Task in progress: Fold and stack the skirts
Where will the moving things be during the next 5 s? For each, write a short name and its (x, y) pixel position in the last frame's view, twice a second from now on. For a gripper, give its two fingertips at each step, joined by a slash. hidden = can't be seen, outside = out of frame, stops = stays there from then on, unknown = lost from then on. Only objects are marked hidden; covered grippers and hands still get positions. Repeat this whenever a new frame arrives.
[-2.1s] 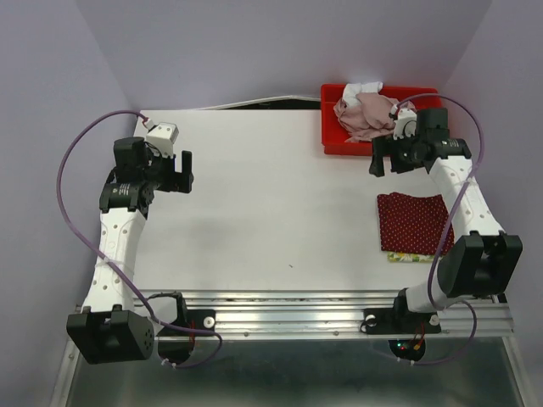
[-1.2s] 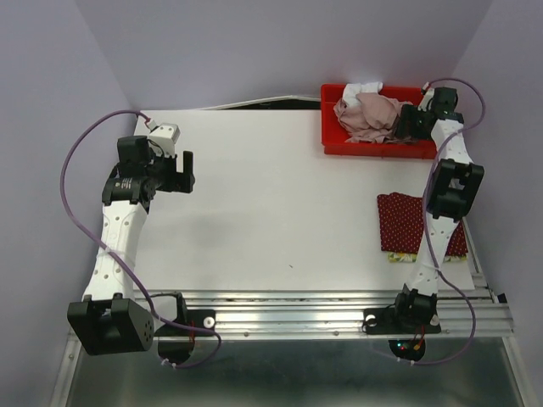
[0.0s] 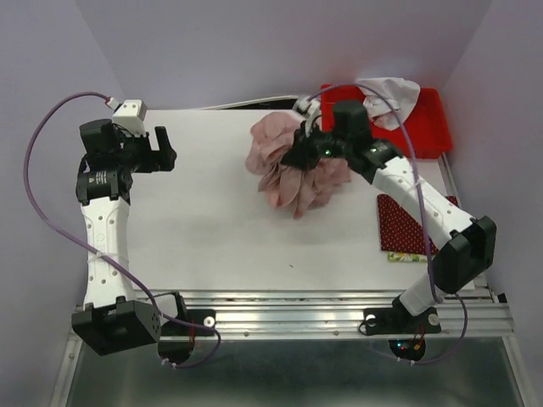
pink ruffled skirt: (295, 165) (239, 216) (239, 216) (239, 216) (239, 216) (239, 215) (241, 213) (256, 219) (256, 220) (251, 223) (251, 223)
robot's left gripper: (147, 153)/(177, 154) (171, 173)/(196, 183) (196, 184)/(214, 195) (184, 173)/(201, 179) (198, 180)/(209, 184) (205, 182)/(215, 186) (207, 168)/(207, 168) (262, 247)/(262, 247) (259, 203)/(268, 226) (236, 202)/(248, 218) (232, 195)/(232, 195)
robot's right gripper: (281, 161)/(283, 158) (271, 225)/(283, 205) (277, 197)/(292, 186) (276, 208)/(288, 201) (277, 210)/(289, 203) (282, 222)/(293, 216) (282, 218)/(287, 216) (321, 163)/(331, 163) (301, 189)/(311, 187) (288, 222)/(296, 217) (295, 216)/(295, 216)

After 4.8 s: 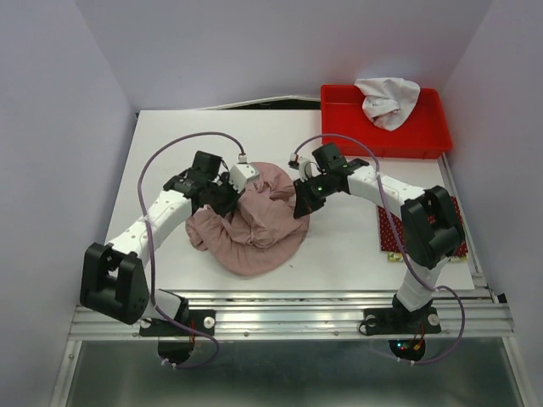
pink ruffled skirt: (251, 222) (249, 225) (251, 230) (251, 233) (245, 235) (245, 237) (247, 238) (249, 235) (282, 183) (278, 200) (273, 220)
robot's left gripper: (236, 207)/(236, 207) (221, 187)/(221, 187) (215, 233)/(215, 233) (206, 238)/(207, 247) (209, 195)/(217, 203) (251, 189)/(258, 200) (257, 196)/(264, 205) (260, 190)/(260, 190) (264, 155)/(264, 155) (271, 159)/(271, 159) (279, 164)/(279, 164)
robot's right gripper: (294, 217)/(294, 217) (300, 206)/(300, 206) (282, 201)/(292, 193) (249, 239)/(251, 235) (269, 264)/(269, 261) (311, 259)/(312, 253) (319, 243)/(327, 231) (322, 215)/(332, 205) (313, 159)/(328, 140) (290, 167)/(298, 137) (272, 182)/(275, 163)

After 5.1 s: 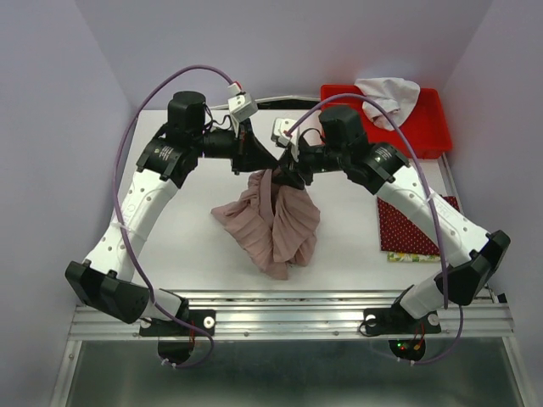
pink ruffled skirt: (273, 220) (275, 198) (276, 179) (274, 182) (275, 184) (272, 180) (265, 179) (266, 185) (266, 186) (267, 187) (268, 191)
robot's left gripper: (278, 163)/(278, 163) (231, 181)/(241, 197) (231, 185)/(247, 206) (214, 171)/(214, 171) (218, 165)/(237, 186) (253, 179)/(258, 184) (204, 178)/(210, 180) (205, 176)/(219, 196) (237, 198)/(241, 219) (253, 187)/(253, 208) (235, 176)/(238, 197)
robot's right gripper: (271, 179)/(273, 169) (273, 146)/(273, 146) (271, 123)/(271, 123) (273, 113)/(273, 113) (276, 121)/(276, 121) (276, 120)/(276, 120) (274, 121)/(274, 121) (262, 124)/(262, 124) (262, 125)/(262, 125) (263, 128)/(263, 128) (265, 137)/(265, 137)

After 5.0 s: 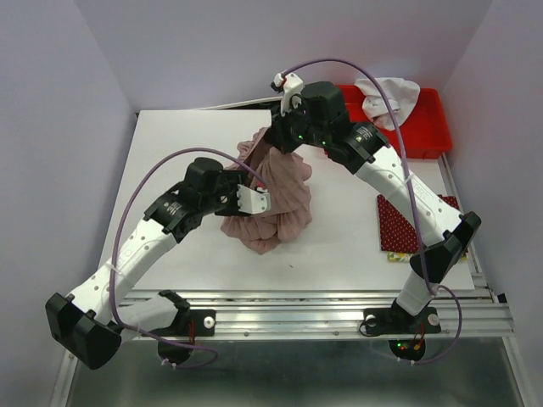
pink ruffled skirt: (268, 192) (266, 193) (263, 193) (264, 214) (266, 243) (266, 247) (266, 247) (266, 247) (266, 247) (266, 247) (252, 213)
robot's left gripper: (236, 176)/(238, 198) (232, 189)/(232, 199) (201, 160)/(201, 160) (210, 200)/(210, 200) (208, 215)/(210, 219) (189, 201)/(204, 219) (182, 217)/(192, 233) (192, 217)/(198, 230) (193, 215)/(200, 230) (202, 217)/(204, 222) (184, 175)/(184, 175)
robot's right gripper: (265, 137)/(265, 137) (261, 142)/(261, 142) (311, 138)/(311, 138) (310, 180)/(310, 180) (303, 221)/(311, 216) (300, 213)/(311, 206) (278, 221)/(288, 210) (275, 223)/(282, 217) (272, 229)/(278, 223) (273, 222)/(273, 222) (293, 171)/(293, 171)

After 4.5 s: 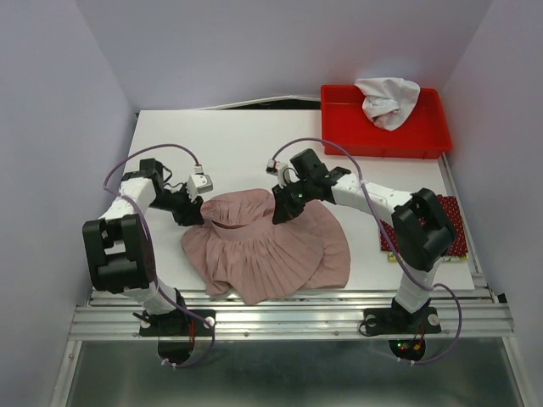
pink ruffled skirt: (266, 247) (252, 213) (238, 180) (226, 125) (224, 87) (240, 143) (240, 127) (240, 130) (238, 133) (233, 116) (233, 146)
robot's left gripper: (202, 217)/(204, 222) (184, 175)/(184, 175) (173, 155)/(173, 155) (167, 82)/(167, 82) (183, 91)/(183, 91) (199, 157)/(199, 157) (184, 96)/(184, 96) (188, 100)/(188, 100) (182, 108)/(182, 108) (181, 74)/(181, 74) (189, 144)/(189, 144)
robot's right gripper: (273, 222)/(273, 222) (293, 171)/(293, 171) (296, 135)/(296, 135) (277, 65)/(277, 65) (278, 82)/(278, 82) (286, 155)/(286, 155) (278, 87)/(278, 87) (275, 114)/(275, 114) (273, 98)/(273, 98) (276, 91)/(276, 91) (276, 154)/(276, 154)

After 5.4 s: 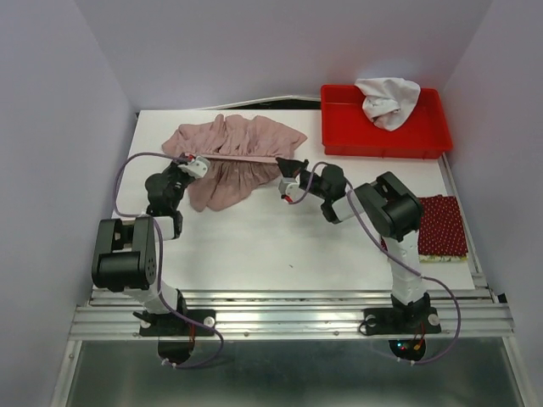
pink ruffled skirt: (232, 157) (230, 129) (237, 113) (247, 159) (247, 176) (238, 189) (235, 192) (238, 197) stops
robot's left gripper: (182, 153)/(182, 153) (168, 95)/(168, 95) (172, 57)/(172, 57) (203, 197)/(203, 197) (197, 194)/(197, 194) (193, 212)/(198, 229) (182, 165)/(187, 169) (197, 207)/(199, 207) (190, 166)/(198, 170) (193, 192)/(201, 209) (213, 229)/(217, 246)
robot's right gripper: (278, 157)/(278, 157) (273, 86)/(273, 86) (279, 68)/(279, 68) (293, 193)/(293, 193) (297, 189)/(297, 189) (318, 231)/(314, 210) (278, 123)/(285, 109) (282, 185)/(286, 177) (284, 225)/(290, 214) (302, 234)/(307, 209) (303, 239)/(305, 217)

